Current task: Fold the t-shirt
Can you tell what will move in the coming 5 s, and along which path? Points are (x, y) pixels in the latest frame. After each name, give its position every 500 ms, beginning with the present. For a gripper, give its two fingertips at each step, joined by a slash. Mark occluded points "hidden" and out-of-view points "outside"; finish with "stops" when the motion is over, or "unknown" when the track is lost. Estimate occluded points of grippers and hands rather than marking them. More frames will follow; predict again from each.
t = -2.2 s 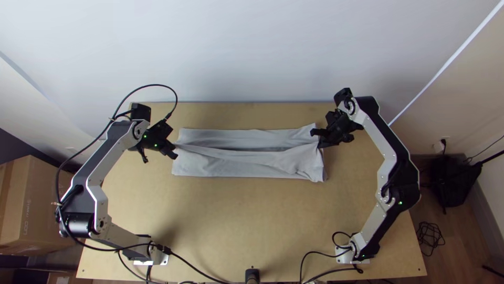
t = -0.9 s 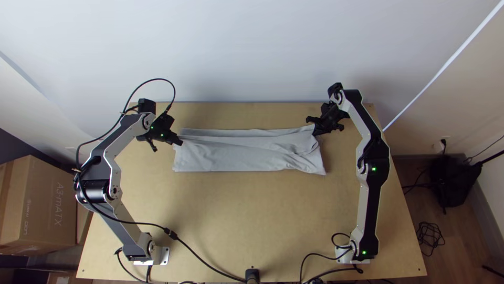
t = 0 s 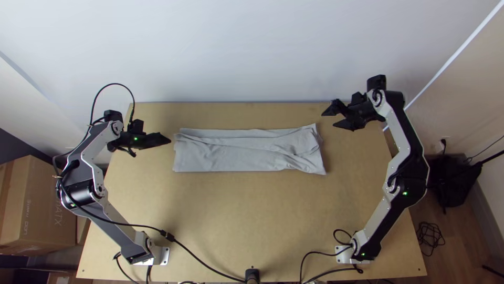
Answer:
light grey t-shirt: (250, 150) (250, 150) (250, 150) (249, 150) (231, 150) (218, 150) (231, 147) (239, 147) (248, 148) stops
robot's left gripper: (161, 145)/(173, 142) (174, 150)/(183, 146) (176, 148)/(187, 144) (183, 145)/(196, 144) (162, 149)/(174, 145) (149, 146)/(162, 141) (186, 127)/(201, 128) (222, 125)/(239, 129) (251, 132)/(267, 138) (282, 128)/(297, 134) (250, 124)/(266, 128)
robot's right gripper: (320, 114)/(333, 125) (333, 97)/(336, 116) (336, 96)/(339, 115) (336, 98)/(339, 116) (335, 99)/(338, 118) (335, 99)/(338, 117) (335, 99)/(338, 117) (335, 103)/(338, 121) (329, 114)/(334, 130) (319, 129)/(325, 144) (296, 129)/(306, 142)

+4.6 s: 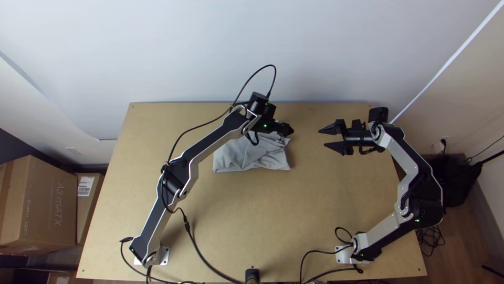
robot's left gripper: (280, 129)/(296, 133) (239, 122)/(255, 126) (225, 130)/(242, 136) (239, 136)/(254, 148) (259, 151)/(274, 165) (233, 130)/(250, 140) (208, 119)/(227, 126) (188, 115)/(208, 120) (181, 114)/(202, 119) (177, 114)/(198, 119) (173, 113)/(194, 118)
robot's right gripper: (317, 130)/(324, 145) (292, 128)/(302, 140) (277, 128)/(289, 139) (290, 122)/(300, 134) (292, 123)/(302, 136) (281, 127)/(291, 139) (270, 134)/(283, 144) (265, 117)/(277, 127) (268, 117)/(280, 126) (279, 124)/(291, 134) (265, 136)/(278, 143)

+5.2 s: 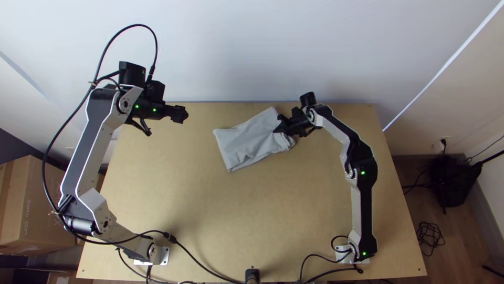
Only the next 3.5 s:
light grey t-shirt: (253, 140) (304, 125) (346, 127) (354, 128) stops
robot's left gripper: (169, 113)/(190, 117) (166, 113)/(188, 117) (162, 111)/(185, 116) (143, 105)/(167, 109) (93, 99)/(125, 99) (89, 130)/(122, 129) (127, 162)/(151, 159) (141, 171)/(163, 171)
robot's right gripper: (268, 127)/(280, 136) (317, 115)/(325, 129) (373, 125)/(376, 144) (408, 109)/(421, 126) (444, 60)/(478, 71) (402, 127)/(439, 128) (356, 163)/(380, 164) (348, 169)/(370, 172)

